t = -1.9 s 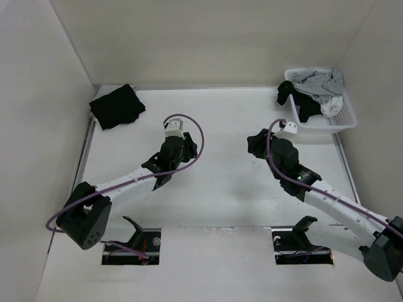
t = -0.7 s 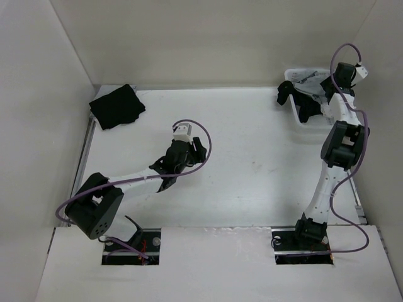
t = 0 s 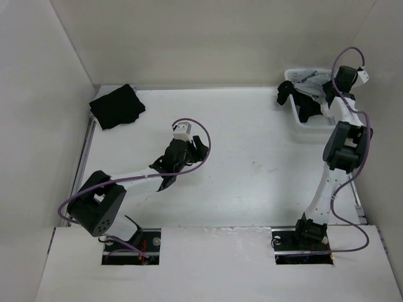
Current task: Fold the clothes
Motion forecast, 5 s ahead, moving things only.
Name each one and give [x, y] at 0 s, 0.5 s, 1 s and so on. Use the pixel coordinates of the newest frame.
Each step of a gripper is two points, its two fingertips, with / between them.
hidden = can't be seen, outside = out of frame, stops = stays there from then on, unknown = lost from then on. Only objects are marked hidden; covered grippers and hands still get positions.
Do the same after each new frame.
gray tank top: [320, 84] [288, 85] [261, 156] [224, 170] [207, 103] [201, 178] stops
robot's left gripper: [196, 147]/[207, 147] [193, 143]/[203, 142] [168, 132]/[178, 129] [173, 156]/[182, 153] [160, 143]/[168, 139] [144, 164]/[151, 157] [162, 175]/[170, 171] [171, 170]/[181, 166] [174, 140]/[184, 134] [179, 140]/[186, 136] [182, 147]/[184, 146]
robot's right gripper: [329, 86]/[329, 86] [323, 31]/[323, 31] [296, 61]/[296, 61] [214, 93]/[214, 93] [231, 61]/[231, 61] [169, 205]/[171, 204] [210, 164]/[211, 163] [207, 136]/[217, 137] [212, 119]/[222, 119] [210, 127]/[213, 127] [207, 129]/[216, 130]

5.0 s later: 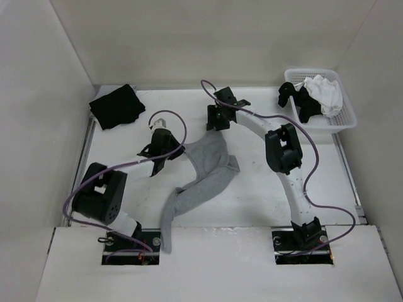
gray tank top: [202, 179] [203, 181] [203, 181] [203, 181] [196, 153] [190, 116] [194, 133] [214, 151] [225, 157] stops
robot's left gripper: [182, 148]/[184, 147] [191, 168]/[193, 168] [194, 171]/[195, 171] [190, 164]/[191, 164] [180, 144]/[181, 143] [100, 87]/[101, 87] [101, 79]/[102, 79] [162, 76]/[164, 75] [173, 119]/[177, 117] [189, 201]/[196, 200] [192, 208]/[197, 206]
robot's right gripper: [209, 130]/[217, 130] [213, 126]/[223, 126] [198, 139]/[208, 138] [206, 144]/[206, 144] [207, 114]/[207, 114] [241, 75]/[241, 75] [244, 72]/[244, 72] [235, 65]/[235, 65] [247, 94]/[247, 94] [236, 162]/[236, 162] [239, 172]/[240, 172]

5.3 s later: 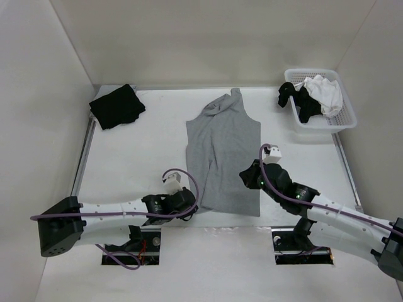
gray tank top: [225, 157] [225, 157] [223, 157] [221, 157] [219, 158] [219, 158] [219, 158] [217, 156] [211, 148] [206, 129] [204, 105]
robot's left gripper: [193, 208]/[197, 207] [196, 209]/[198, 208] [177, 193]/[179, 193] [167, 187]/[169, 186] [164, 186]/[166, 185] [165, 184]/[166, 183] [166, 185]/[167, 184] [163, 183]/[164, 182] [123, 131]/[124, 130] [84, 76]/[85, 75] [132, 65]/[133, 64]
robot's right gripper: [240, 173]/[241, 173] [241, 171]/[241, 172] [245, 191]/[251, 192] [252, 205]/[259, 207] [256, 210]/[262, 212] [253, 212]/[256, 214] [251, 213]/[254, 215] [255, 212]/[255, 212] [258, 139]/[258, 139] [280, 81]/[280, 81] [248, 43]/[248, 43]

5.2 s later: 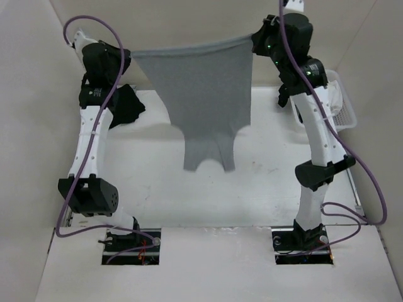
gray tank top: [203, 94] [200, 121] [195, 148] [191, 163] [192, 148] [193, 140] [193, 140] [193, 140] [193, 140] [193, 144] [194, 165]
robot's left gripper: [127, 52]/[128, 50] [122, 78]/[124, 77] [139, 170]/[140, 169] [137, 164]/[138, 163] [143, 118]/[144, 116] [149, 133]/[152, 128] [141, 176]/[146, 169] [147, 169]/[149, 165] [147, 166]/[148, 164] [147, 163]/[148, 162] [118, 132]/[119, 131]
robot's right gripper: [254, 35]/[254, 35] [262, 80]/[262, 80] [243, 203]/[243, 203] [239, 185]/[239, 185] [232, 104]/[232, 104] [237, 133]/[238, 133] [236, 164]/[237, 164] [235, 162]/[239, 164] [232, 162]/[235, 164] [234, 161]/[234, 161] [266, 142]/[266, 142]

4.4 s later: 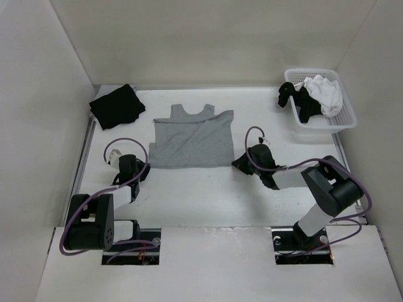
gray tank top: [193, 140] [194, 161] [196, 178] [202, 173] [200, 154] [200, 159] [200, 165] [201, 165] [220, 167] [215, 167] [208, 167]
robot's left gripper: [147, 165]/[148, 164] [137, 140]/[138, 139] [127, 136]/[128, 135] [154, 143]/[155, 142] [152, 133]/[152, 132] [152, 166]/[153, 165] [143, 171]/[145, 167] [156, 167]/[159, 164] [176, 167]/[180, 164] [174, 162]/[177, 160] [174, 167]/[176, 164]
robot's right gripper: [233, 163]/[233, 163] [243, 149]/[243, 149] [269, 142]/[269, 142] [248, 137]/[248, 137] [249, 139]/[249, 139] [247, 174]/[247, 174] [243, 175]/[250, 178] [242, 172]/[242, 172] [257, 154]/[257, 154] [204, 157]/[204, 157] [202, 162]/[203, 162]

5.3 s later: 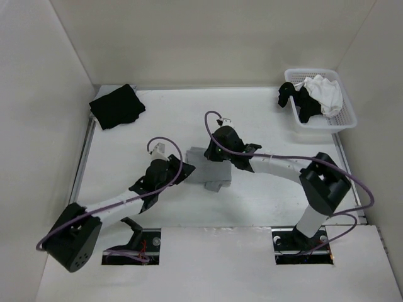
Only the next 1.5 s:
robot's left gripper: [190, 169]/[193, 166] [191, 176]/[194, 174] [173, 162]/[179, 159] [144, 168]/[151, 161]
robot's right gripper: [204, 154]/[204, 154] [202, 151]/[202, 151] [213, 128]/[216, 129] [259, 137]/[265, 141]

